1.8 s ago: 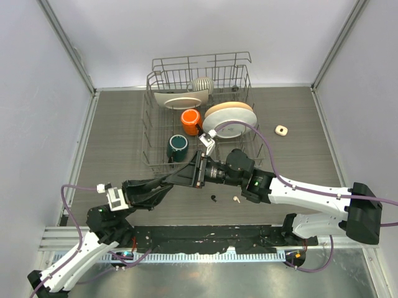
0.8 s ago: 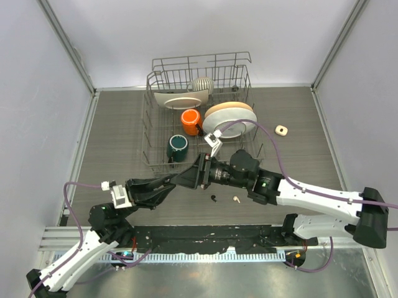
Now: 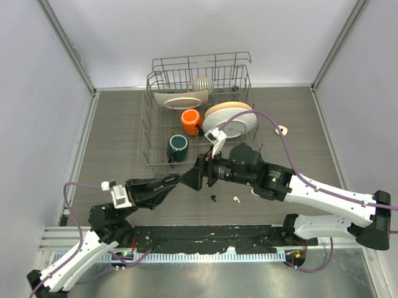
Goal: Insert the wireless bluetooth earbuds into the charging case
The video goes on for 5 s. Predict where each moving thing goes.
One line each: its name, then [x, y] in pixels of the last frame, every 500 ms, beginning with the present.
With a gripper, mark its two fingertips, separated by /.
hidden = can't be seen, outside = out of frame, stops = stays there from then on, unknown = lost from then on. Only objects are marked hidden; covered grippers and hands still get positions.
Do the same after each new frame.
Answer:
robot's left gripper: [172, 177]/[174, 183] [172, 177]/[174, 183] [172, 180]/[174, 186] [173, 180]/[175, 187] [175, 184]/[177, 191] [176, 183]/[178, 190] [173, 182]/[175, 189] stops
robot's right gripper: [179, 179]/[189, 171] [177, 183]/[187, 174] [176, 183]/[187, 174] [176, 183]/[186, 174] [174, 178]/[184, 170] [177, 169]/[187, 161] [209, 162]/[224, 158] [220, 181]/[232, 178] [218, 188]/[229, 185] [212, 195]/[221, 192] [208, 194]/[217, 190]

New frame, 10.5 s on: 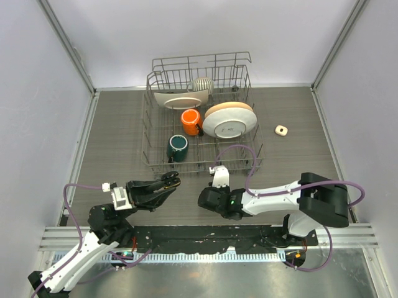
robot's right gripper: [214, 196]/[218, 195] [207, 169]/[210, 168] [184, 168]/[187, 166] [167, 171]/[170, 168] [160, 173]/[163, 170] [160, 172]/[163, 169] [161, 172]/[164, 169] [164, 173]/[167, 171] [164, 176]/[167, 172] [168, 180]/[172, 176] [168, 180]/[171, 177]

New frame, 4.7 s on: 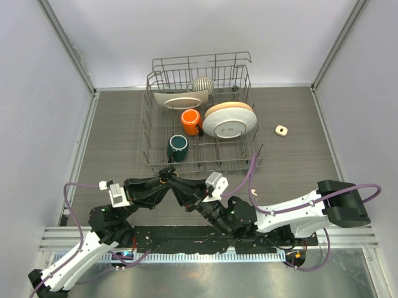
black charging case: [168, 175] [167, 175] [167, 177] [167, 177] [167, 176] [167, 176] [168, 176] [169, 175] [169, 176] [169, 177] [172, 185]
robot's left gripper: [169, 175]/[171, 181] [168, 176]/[171, 182] [169, 176]/[172, 182] [169, 176]/[172, 182] [169, 176]/[172, 182] [169, 176]/[172, 182] [170, 176]/[172, 182] [170, 176]/[173, 182] [170, 176]/[173, 182] [169, 176]/[172, 182] [172, 185]/[174, 192]
robot's right gripper: [168, 181]/[172, 177] [167, 179]/[171, 175] [169, 167]/[173, 164] [167, 172]/[170, 170] [165, 176]/[169, 173] [164, 177]/[167, 175] [163, 176]/[167, 174] [161, 177]/[170, 172] [159, 179]/[172, 171] [162, 180]/[173, 169] [170, 156]/[182, 151]

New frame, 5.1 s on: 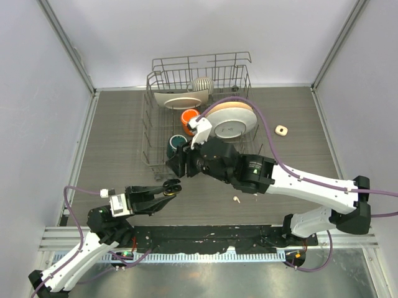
black charging case: [172, 187] [178, 190] [183, 193] [180, 203] stops
cream charging case: [281, 130] [281, 130] [281, 130] [281, 130] [281, 130] [281, 130] [281, 130] [281, 130] [281, 129] [283, 125] [283, 102]
robot's left gripper: [173, 186]/[174, 193] [172, 181]/[175, 187] [183, 192]/[185, 194] [180, 203]/[183, 202] [180, 201]/[186, 200] [166, 198]/[181, 195] [165, 189]/[182, 189] [164, 186]/[181, 189] [163, 187]/[180, 190] [163, 185]/[180, 188] [162, 166]/[175, 169]
robot's right gripper: [167, 162]/[178, 157] [170, 176]/[178, 170] [239, 148]/[255, 149] [243, 148]/[262, 150] [280, 134]/[297, 144] [278, 124]/[293, 133] [276, 122]/[292, 122] [279, 130]/[290, 123] [277, 135]/[287, 126] [279, 132]/[285, 127] [277, 100]/[287, 91]

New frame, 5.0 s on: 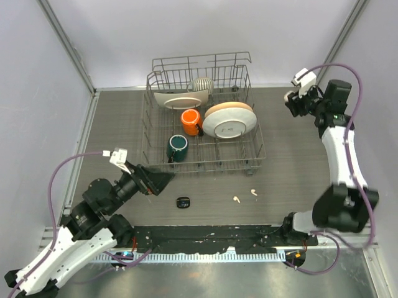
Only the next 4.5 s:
cream charging case: [290, 97] [214, 151] [201, 156] [199, 155] [194, 156] [187, 157] [181, 158] [179, 156] [177, 155] [175, 153]
robot's left gripper: [161, 168]/[174, 172] [176, 156]/[192, 161] [188, 151]/[200, 158] [198, 155]/[203, 157] [195, 157]/[198, 160] [180, 158]/[184, 163] [180, 155]/[184, 161] [180, 152]/[184, 159] [178, 149]/[182, 155] [176, 147]/[184, 158]
robot's right gripper: [285, 103]/[295, 96] [212, 157]/[213, 142] [198, 163]/[200, 149] [196, 164]/[198, 150] [196, 165]/[203, 142] [183, 145]/[195, 142] [182, 147]/[190, 156] [178, 149]/[183, 157] [177, 150]/[180, 157] [177, 148]/[179, 155]

